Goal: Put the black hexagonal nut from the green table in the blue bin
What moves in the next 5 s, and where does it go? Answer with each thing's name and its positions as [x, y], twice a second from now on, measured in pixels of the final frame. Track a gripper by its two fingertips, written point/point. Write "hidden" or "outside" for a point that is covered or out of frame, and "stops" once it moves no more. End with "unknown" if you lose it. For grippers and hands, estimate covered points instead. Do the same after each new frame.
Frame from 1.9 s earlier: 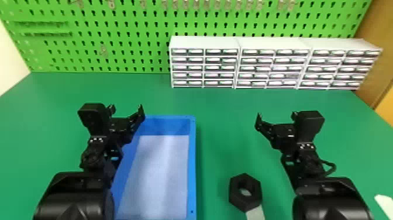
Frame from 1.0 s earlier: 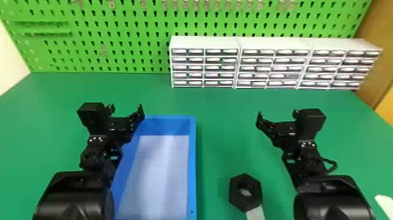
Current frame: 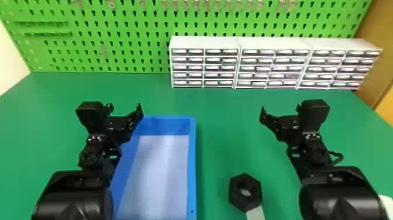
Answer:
black hexagonal nut: [246, 193] [246, 193] [246, 193] [246, 193] [246, 193] [246, 193] [246, 193] [247, 194] [252, 193] [254, 189] [257, 180]
robot's right gripper: [264, 107]/[296, 105] [265, 105]/[297, 100] [260, 116]/[291, 109] [253, 132]/[281, 121] [246, 155]/[271, 140] [240, 174]/[262, 157] [241, 184]/[262, 167] [245, 194]/[267, 177] [249, 192]/[260, 183] [255, 187]/[259, 183] [257, 179]/[261, 176]

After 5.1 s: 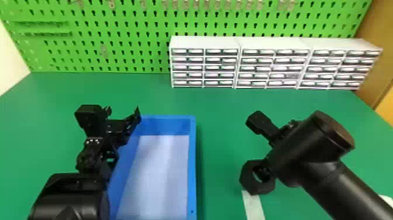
black hexagonal nut: [257, 178] [259, 152] [250, 126] [241, 100] [223, 87] [201, 93] [182, 102] [166, 115] [162, 131] [155, 148] [153, 150]
robot's right gripper: [258, 176]/[262, 172] [259, 150]/[263, 146] [255, 121]/[259, 117] [241, 96]/[245, 92] [224, 83]/[228, 79] [201, 89]/[205, 84] [183, 99]/[186, 94] [166, 111]/[170, 107] [163, 127]/[166, 122] [156, 143]/[159, 138] [154, 145]/[157, 140]

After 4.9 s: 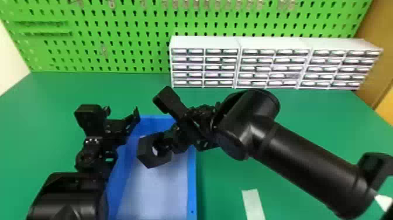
robot's left gripper: [110, 107]/[136, 107] [110, 107]/[136, 107] [110, 108]/[136, 108] [110, 108]/[136, 108] [110, 106]/[136, 107] [110, 105]/[136, 106] [110, 105]/[135, 105] [110, 105]/[136, 105] [113, 102]/[139, 102] [114, 100]/[140, 100] [113, 99]/[139, 99]
robot's right gripper: [154, 145]/[157, 141] [151, 150]/[162, 136] [155, 148]/[171, 129] [174, 109]/[193, 96] [192, 88]/[212, 78] [210, 75]/[232, 68] [230, 72]/[252, 66] [246, 75]/[270, 70] [255, 79]/[281, 75] [256, 82]/[283, 80] [258, 92]/[286, 90]

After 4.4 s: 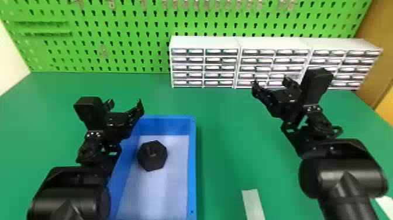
robot's left gripper: [113, 100]/[139, 100] [114, 99]/[140, 99] [114, 99]/[140, 100] [116, 99]/[142, 100] [116, 100]/[142, 101] [115, 103]/[141, 103] [114, 103]/[140, 103] [114, 103]/[140, 104] [105, 99]/[132, 99] [101, 99]/[128, 99] [101, 99]/[129, 98]
robot's right gripper: [256, 81]/[283, 78] [257, 91]/[284, 88] [267, 95]/[295, 93] [269, 96]/[297, 95] [269, 97]/[297, 95] [267, 99]/[295, 97] [267, 99]/[295, 98] [267, 102]/[295, 100] [269, 102]/[297, 100] [272, 101]/[300, 99] [273, 101]/[301, 100]

